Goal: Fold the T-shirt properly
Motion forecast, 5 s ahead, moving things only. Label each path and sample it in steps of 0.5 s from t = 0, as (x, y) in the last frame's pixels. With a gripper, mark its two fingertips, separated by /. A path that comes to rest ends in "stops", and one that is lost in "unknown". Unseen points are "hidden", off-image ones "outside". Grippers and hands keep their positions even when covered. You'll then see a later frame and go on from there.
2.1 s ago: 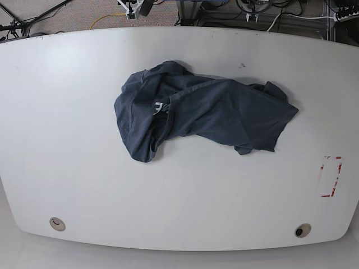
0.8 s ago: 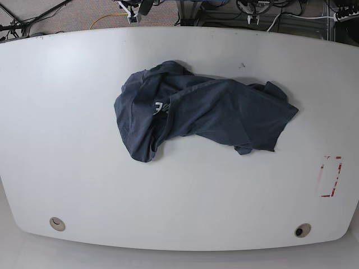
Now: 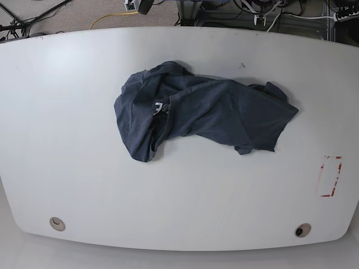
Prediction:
robot's left gripper: (262, 10)/(251, 9) outside outside (282, 12)/(269, 9) (280, 35)/(266, 33) (270, 48)/(257, 44) (271, 54)/(258, 50) (271, 62)/(258, 58) (272, 63)/(258, 60) stops
robot's right gripper: outside outside outside (145, 6)/(122, 10) (141, 54)/(118, 58) (133, 100)/(109, 106) (129, 141)/(105, 145) (129, 154)/(107, 156) (140, 158)/(120, 161) (144, 155)/(125, 157) (138, 155)/(138, 155)

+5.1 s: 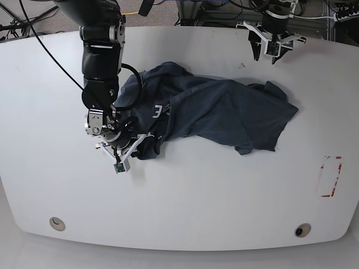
dark blue T-shirt: (198, 111) (196, 109) (196, 106) (195, 105) (194, 105) (194, 104) (194, 104) (194, 103) (198, 109) (200, 120) (197, 156)
robot's left gripper: (273, 67)/(259, 64) (287, 87)/(274, 87) (311, 110)/(300, 114) (313, 118)/(297, 125) (305, 116)/(289, 123) (300, 121)/(284, 127) (290, 123)/(275, 127) (282, 123)/(282, 123) (291, 133)/(291, 133) (296, 162)/(295, 162) (304, 198)/(303, 198)
robot's right gripper: (138, 153)/(137, 153) (123, 154)/(122, 154) (115, 148)/(114, 148) (116, 144)/(115, 145) (116, 143)/(115, 144) (117, 139)/(116, 139) (116, 139)/(116, 139) (116, 138)/(116, 139) (108, 134)/(107, 134) (94, 157)/(94, 157) (76, 200)/(75, 200)

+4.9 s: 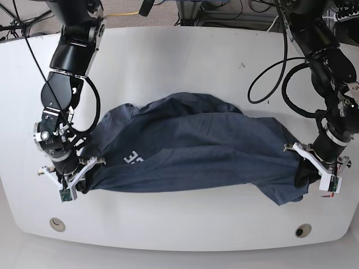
dark blue T-shirt: (196, 149) (202, 186) (211, 219) (226, 231) (227, 227) (211, 189) (210, 150) (199, 128) (197, 124) (195, 120) (195, 119)
robot's left gripper: (302, 190)/(301, 190) (335, 238)/(334, 238) outside outside outside (336, 214)/(336, 214) (318, 141)/(317, 141) (300, 71)/(299, 71) (302, 72)/(291, 71) (310, 96)/(290, 93) (329, 120)/(312, 124)
robot's right gripper: (82, 191)/(81, 191) (60, 253)/(60, 253) outside outside outside (81, 218)/(80, 219) (81, 160)/(80, 161) (86, 131)/(85, 131) (88, 129)/(87, 129) (86, 132)/(85, 132) (89, 131)/(89, 132)

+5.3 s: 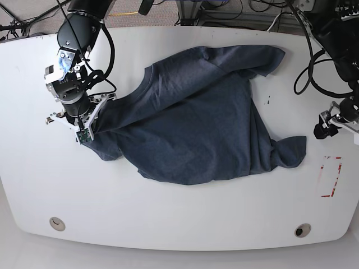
dark blue T-shirt: (195, 118) (195, 118) (196, 119) (197, 121) (199, 122) (206, 154) (214, 186) (208, 229) (207, 224) (205, 164) (213, 129)
robot's left gripper: (335, 132)/(320, 140) (323, 145)/(311, 154) (309, 155)/(297, 165) (296, 158)/(295, 159) (311, 167)/(310, 167) (341, 188)/(340, 188) outside outside outside outside (356, 126)/(356, 126)
robot's right gripper: (91, 132)/(90, 132) (90, 131)/(89, 131) (89, 134)/(89, 134) (89, 134)/(88, 134) (80, 141)/(79, 141) (70, 168)/(69, 168) (49, 215)/(49, 215) outside (41, 255)/(40, 255) (57, 180)/(56, 180) (71, 127)/(70, 127)

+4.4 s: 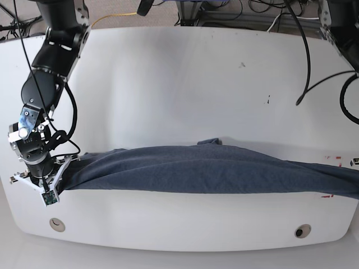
dark blue T-shirt: (203, 171) (211, 136) (212, 120) (215, 113) (215, 111) (215, 110) (215, 110) (215, 110) (216, 113) (217, 116) (218, 119)
robot's left gripper: outside (358, 137)/(358, 137) (350, 100)/(349, 100) (353, 89)/(350, 89) (355, 90)/(340, 90) (350, 147)/(333, 150) (320, 166)/(305, 171) (301, 171)/(286, 176) (285, 169)/(270, 174) (273, 169)/(272, 169) (294, 179)/(293, 179)
robot's right gripper: (53, 193)/(53, 194) (70, 136)/(70, 137) (76, 108)/(76, 108) (81, 98)/(80, 98) (82, 99)/(82, 99) (82, 99)/(81, 99) (82, 103)/(81, 103) (81, 106)/(80, 106) (80, 106)/(80, 106) (80, 106)/(80, 106) (79, 120)/(78, 120)

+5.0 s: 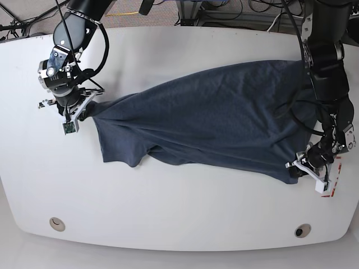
dark blue T-shirt: (218, 119) (227, 157) (225, 208) (205, 244) (216, 189) (211, 157) (205, 125) (206, 117) (207, 115) stops
robot's left gripper: (294, 179)/(293, 179) (325, 209)/(324, 209) (358, 268)/(357, 268) outside (342, 230)/(340, 230) (329, 147)/(328, 147) (326, 102)/(325, 102) (331, 99)/(318, 98) (337, 113)/(320, 112) (354, 125)/(338, 126) (354, 124)/(338, 126)
robot's right gripper: (79, 120)/(78, 120) (76, 166)/(75, 167) (59, 236)/(58, 236) outside (60, 201)/(59, 201) (77, 126)/(77, 126) (89, 94)/(88, 94) (109, 86)/(78, 93) (115, 118)/(85, 122) (119, 142)/(91, 144) (115, 158)/(90, 154)

